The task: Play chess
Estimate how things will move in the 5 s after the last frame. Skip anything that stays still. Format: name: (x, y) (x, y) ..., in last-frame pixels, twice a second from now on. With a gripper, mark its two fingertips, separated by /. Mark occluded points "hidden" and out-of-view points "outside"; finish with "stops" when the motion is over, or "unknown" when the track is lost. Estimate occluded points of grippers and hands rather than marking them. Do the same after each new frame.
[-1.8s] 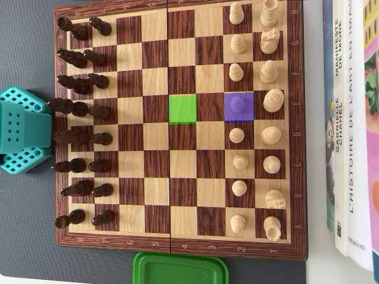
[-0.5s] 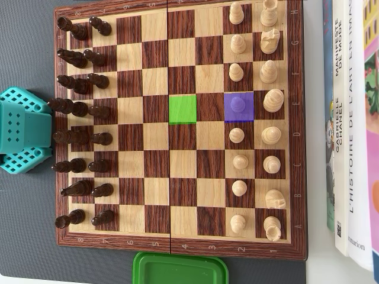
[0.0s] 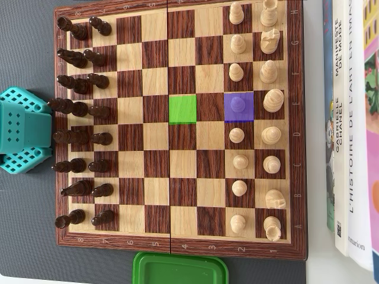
gripper: outside outside outside outside outside (11, 103)/(9, 133) (51, 112)/(49, 136) (68, 113)/(66, 136) (114, 107)/(114, 126) (132, 107)/(133, 126) (175, 111)/(175, 128)

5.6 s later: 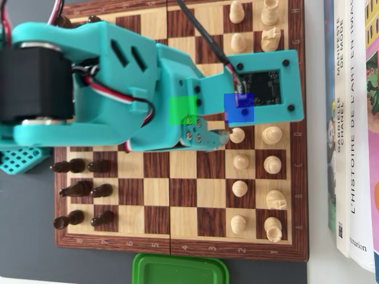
white pawn: hidden hidden (238, 105) (238, 105) (238, 105) (238, 105) (238, 105) (238, 104) (232, 103) (218, 102) (204, 101)
gripper: (224, 109)/(225, 126) (233, 100)/(234, 116) (232, 89)/(234, 106) (235, 91)/(237, 107) (243, 92)/(245, 108) (241, 94)/(243, 109) (240, 95)/(242, 110) (240, 98)/(241, 108) (240, 98)/(240, 102) (240, 95)/(241, 99) (210, 95)/(210, 100)

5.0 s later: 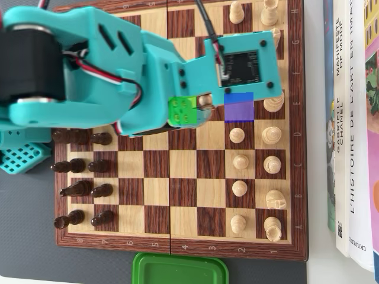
white pawn: (204, 101) (191, 102) (177, 103) (176, 103) (177, 104) (179, 104) (180, 105) stops
gripper: (210, 95)/(210, 100) (181, 100)/(181, 104) (175, 98)/(176, 102) (179, 97)/(180, 101) (179, 98)/(180, 102) (179, 99)/(180, 103) (179, 99)/(180, 110) (180, 98)/(181, 108) (182, 92)/(183, 103) (162, 77)/(164, 92) (88, 110)/(87, 131)

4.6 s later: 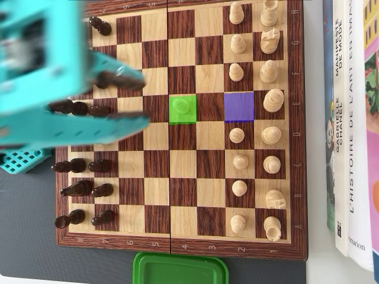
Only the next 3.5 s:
gripper: (151, 85)/(152, 101) (72, 108)/(70, 130) (100, 110)/(98, 134) outside outside outside outside outside

